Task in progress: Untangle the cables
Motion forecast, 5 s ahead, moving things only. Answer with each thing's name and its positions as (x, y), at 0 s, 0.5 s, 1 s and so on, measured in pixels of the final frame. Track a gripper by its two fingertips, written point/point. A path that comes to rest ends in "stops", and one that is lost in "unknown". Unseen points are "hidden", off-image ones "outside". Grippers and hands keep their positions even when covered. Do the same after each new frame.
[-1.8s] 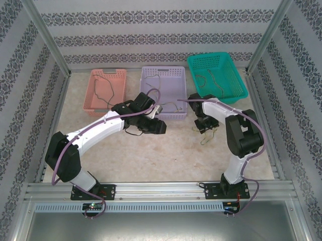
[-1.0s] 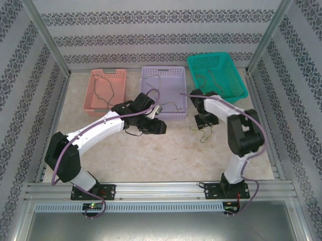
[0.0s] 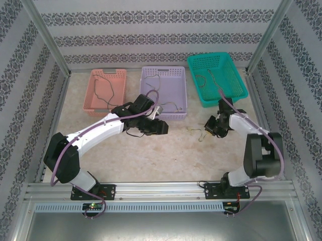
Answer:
yellow-green twisted cable: (200, 132) (191, 107) (185, 106) (186, 104) (190, 103) (193, 102) (186, 100) (176, 99) (175, 99) (175, 103) (174, 107)
robot's left gripper: (161, 134)/(168, 133) (168, 121)/(177, 115) (168, 123)/(175, 116) (172, 121)/(173, 121) (176, 131)/(177, 131) (180, 146)/(180, 146) (176, 128)/(184, 127) (175, 78)/(180, 68) (171, 75)/(175, 65) (171, 82)/(175, 74) (172, 86)/(175, 83)
robot's right gripper: (207, 131)/(207, 132) (197, 111)/(197, 111) (189, 110)/(189, 110) (191, 109)/(192, 109) (201, 84)/(202, 84) (202, 84)/(202, 84) (197, 79)/(197, 79) (180, 85)/(181, 84) (180, 87)/(180, 87) (177, 91)/(177, 91) (175, 95)/(175, 95)

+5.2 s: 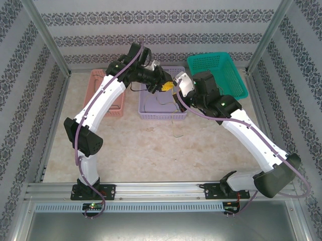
yellow-green twisted cable: (174, 107) (174, 110) (189, 96) (187, 95) (181, 98) (173, 105) (172, 103) (168, 97) (171, 102) (174, 108) (173, 93)
robot's left gripper: (173, 87)/(174, 85) (173, 87)/(173, 87) (177, 74)/(177, 74) (179, 75)/(179, 75) (180, 77)/(180, 77) (179, 76)/(179, 76) (178, 76)/(178, 76) (178, 76)/(178, 76) (173, 87)/(173, 87) (177, 96)/(177, 96) (174, 87)/(174, 87)
robot's right gripper: (174, 95)/(175, 95) (174, 96)/(174, 96) (186, 84)/(192, 85) (186, 78)/(189, 80) (178, 84)/(182, 86) (174, 91)/(179, 92) (174, 96)/(179, 96) (171, 88)/(174, 89) (188, 87)/(189, 87) (191, 80)/(191, 80) (203, 74)/(215, 68)

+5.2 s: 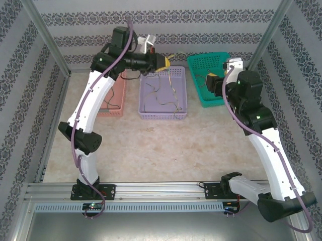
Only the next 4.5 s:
yellow-green twisted cable: (173, 85) (165, 73) (164, 86) (168, 90) stops
robot's left gripper: (169, 66)/(169, 66) (157, 50)/(157, 50) (156, 67)/(157, 67) (155, 82)/(158, 77) (151, 76)/(156, 69) (128, 84)/(141, 73) (98, 127)/(115, 119) (87, 125)/(106, 124) (94, 115)/(111, 115) (94, 115)/(111, 114)
robot's right gripper: (211, 75)/(224, 73) (199, 87)/(210, 88) (199, 97)/(211, 97) (199, 100)/(211, 101) (199, 100)/(210, 101) (210, 104)/(221, 109) (211, 119)/(229, 125) (215, 125)/(234, 128) (208, 112)/(225, 113) (208, 110)/(225, 110)

